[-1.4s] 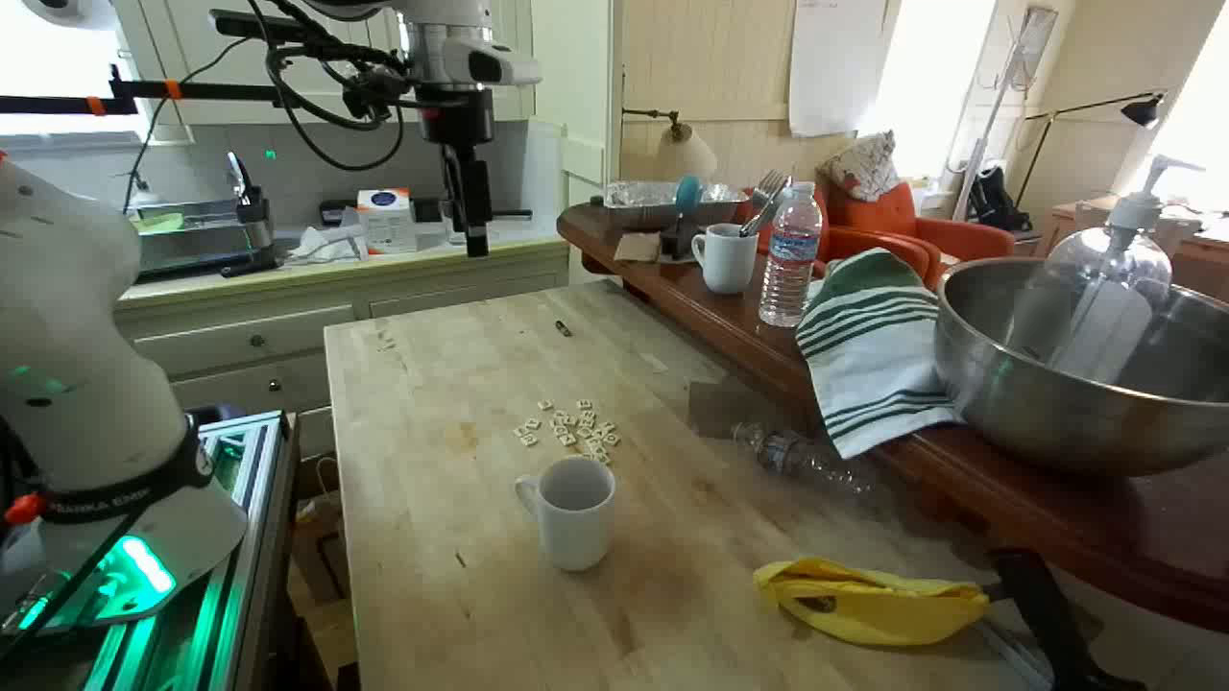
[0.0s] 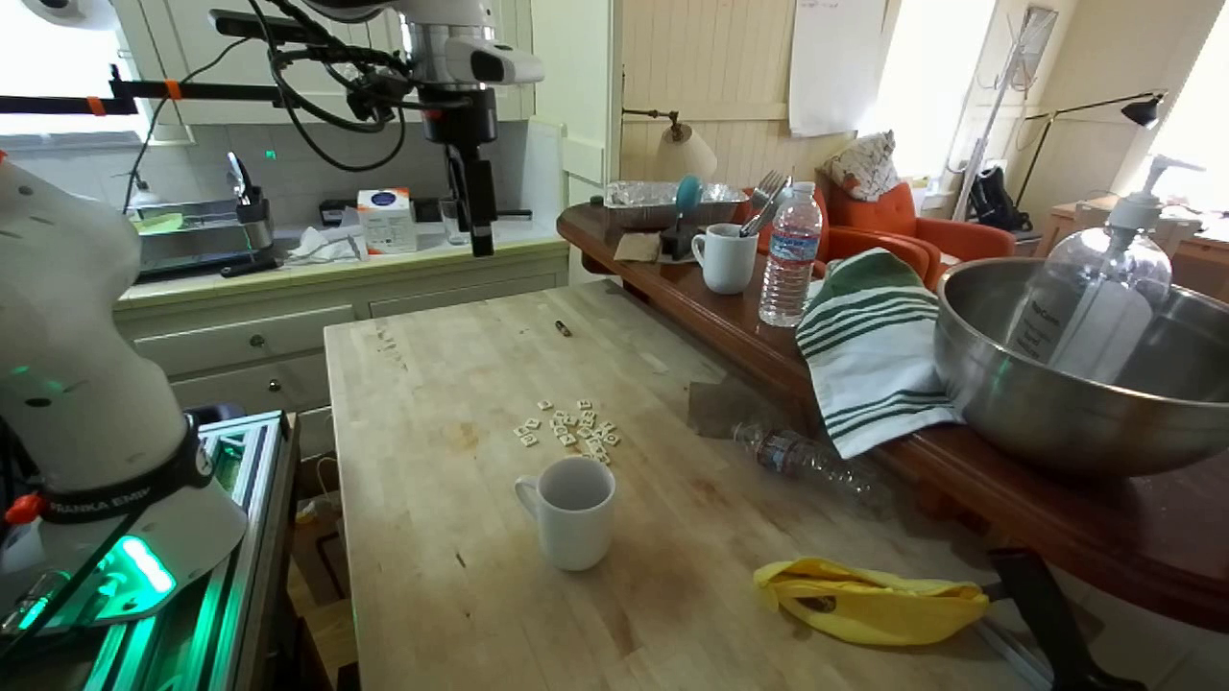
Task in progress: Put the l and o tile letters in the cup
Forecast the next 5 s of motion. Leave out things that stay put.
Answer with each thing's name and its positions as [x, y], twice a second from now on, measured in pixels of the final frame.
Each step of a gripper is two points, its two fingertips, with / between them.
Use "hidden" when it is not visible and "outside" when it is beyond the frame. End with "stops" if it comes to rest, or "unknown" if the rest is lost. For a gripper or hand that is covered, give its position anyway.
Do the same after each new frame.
gripper: [486, 257]/[471, 234] [539, 303]/[523, 277] [540, 349]/[525, 320] [542, 353]/[537, 321] [539, 387]/[549, 357] [553, 409]/[566, 383] [558, 421]/[568, 405] [563, 422]/[575, 404] [562, 428]/[572, 414] stops

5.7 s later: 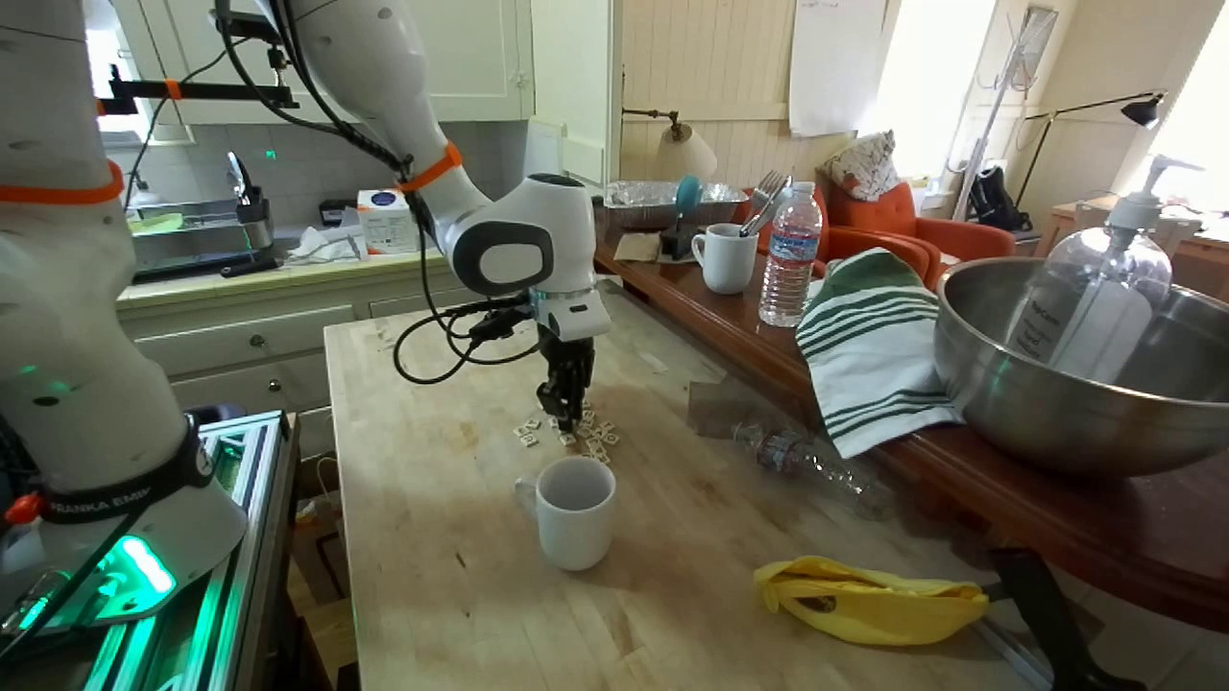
gripper: [567, 429]/[576, 418] [574, 417]/[576, 412] [577, 405]/[578, 404] [565, 386]/[565, 385] [552, 375]/[552, 374] [546, 356]/[533, 345] [561, 343]/[532, 326] [559, 361]/[531, 345] [572, 370]/[546, 359] [575, 374]/[551, 365] [570, 372]/[559, 368]

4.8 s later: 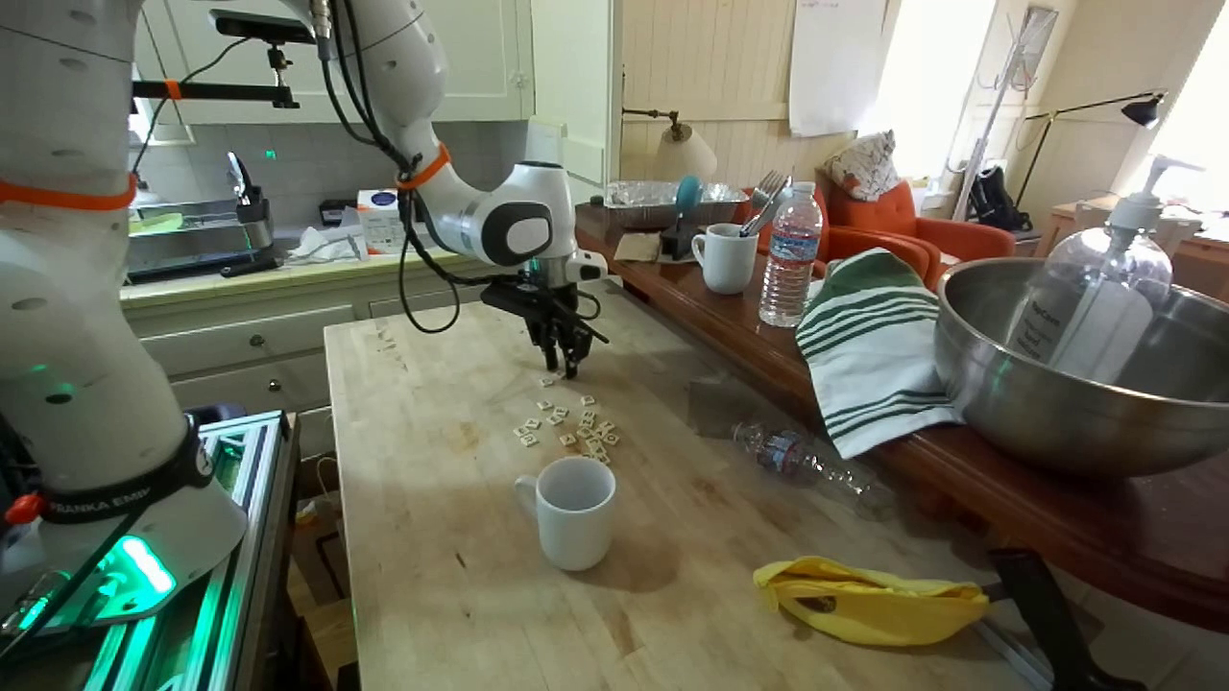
cream letter tile: [561, 374] [563, 374] [595, 351] hidden hidden hidden hidden hidden hidden hidden hidden
gripper: [573, 375]/[555, 367] [571, 374]/[563, 370] [608, 346]/[602, 342] [597, 343]/[595, 339] [591, 404]/[594, 396] [584, 456]/[588, 446] [582, 484]/[595, 451] [604, 403]/[605, 371] [587, 324]/[566, 304] [567, 355]/[547, 338] [564, 377]/[545, 361]

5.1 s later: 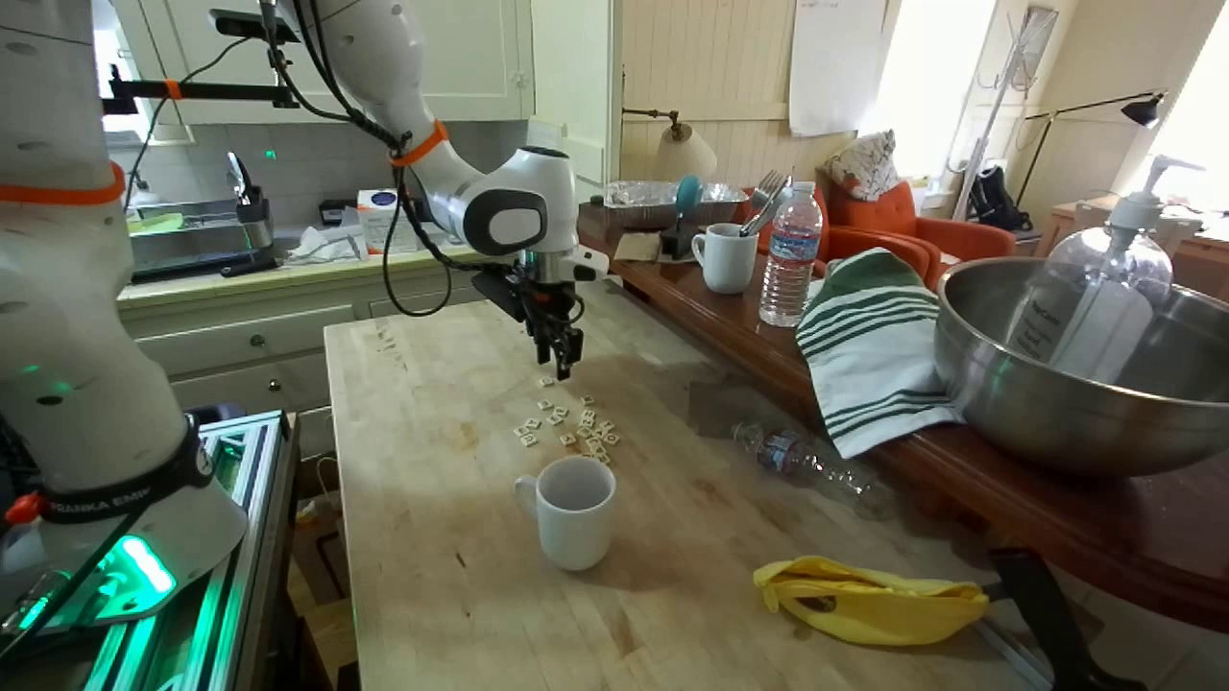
cream letter tile: [547, 382] [547, 382] [547, 382] [561, 369] [584, 348] hidden hidden hidden hidden hidden hidden
gripper: [565, 377]/[546, 362] [562, 383]/[546, 370] [557, 385]/[544, 373] [557, 384]/[551, 379] [582, 360]/[577, 356] [611, 339]/[608, 334] [580, 396]/[582, 387] [550, 451]/[555, 440] [567, 481]/[579, 459] [569, 497]/[591, 451] [558, 421]/[564, 380]

